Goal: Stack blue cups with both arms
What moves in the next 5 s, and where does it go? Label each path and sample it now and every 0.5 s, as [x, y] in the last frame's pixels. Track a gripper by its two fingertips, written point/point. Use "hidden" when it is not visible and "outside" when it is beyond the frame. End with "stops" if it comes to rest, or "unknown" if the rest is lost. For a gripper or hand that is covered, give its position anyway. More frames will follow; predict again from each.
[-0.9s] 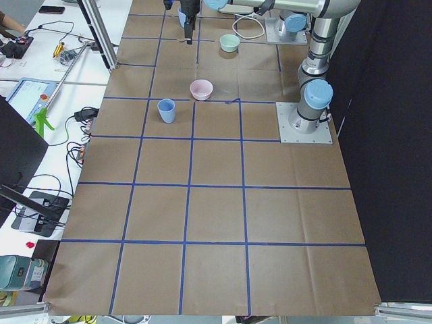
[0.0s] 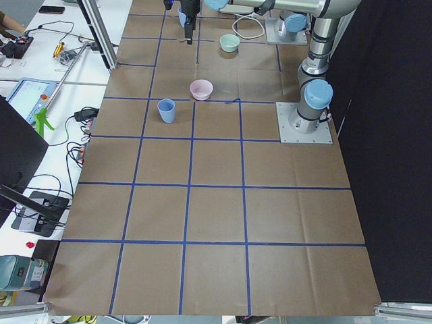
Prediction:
blue cup: [167, 111] [167, 111] [167, 111] [167, 111] [167, 111] [166, 108] [164, 101] [164, 85] [166, 64] [168, 62] [169, 59]
robot's left gripper: [190, 44]/[193, 31] [188, 57]/[190, 44] [174, 82]/[177, 69] [168, 96]/[171, 83] [169, 106]/[171, 92] [170, 110]/[172, 99] [169, 103]/[169, 102] [165, 76]/[165, 75] [170, 54]/[170, 54] [174, 52]/[174, 52] [173, 56]/[175, 53]
robot's right gripper: outside outside outside outside outside [183, 7]/outside [186, 16]/[187, 7] [186, 17]/[187, 9] [185, 13]/[185, 11] outside outside

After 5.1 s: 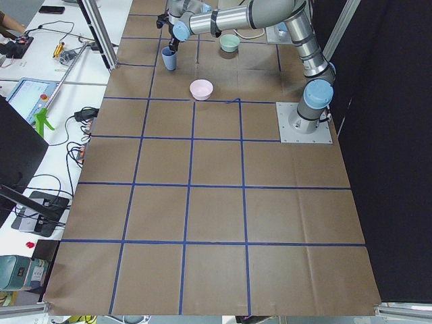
blue cup: hidden hidden [172, 5] [171, 13] [169, 27] [169, 37] [169, 43] [169, 46] [168, 49] stops
robot's left gripper: [173, 56]/[175, 53] [171, 49]/[176, 39] [174, 35]/[178, 24] [187, 38]/[189, 25] [197, 48]/[198, 36] [198, 49]/[199, 36] [198, 49]/[199, 36] [198, 48]/[198, 35] [198, 47]/[199, 35] [195, 44]/[197, 32] [192, 42]/[193, 29]
robot's right gripper: outside outside outside [170, 8]/[171, 7] [172, 23]/[172, 23] [173, 34]/[173, 33] [172, 38]/[173, 37] [171, 40]/[172, 40] [168, 41]/[171, 38] [165, 19]/[172, 11] outside

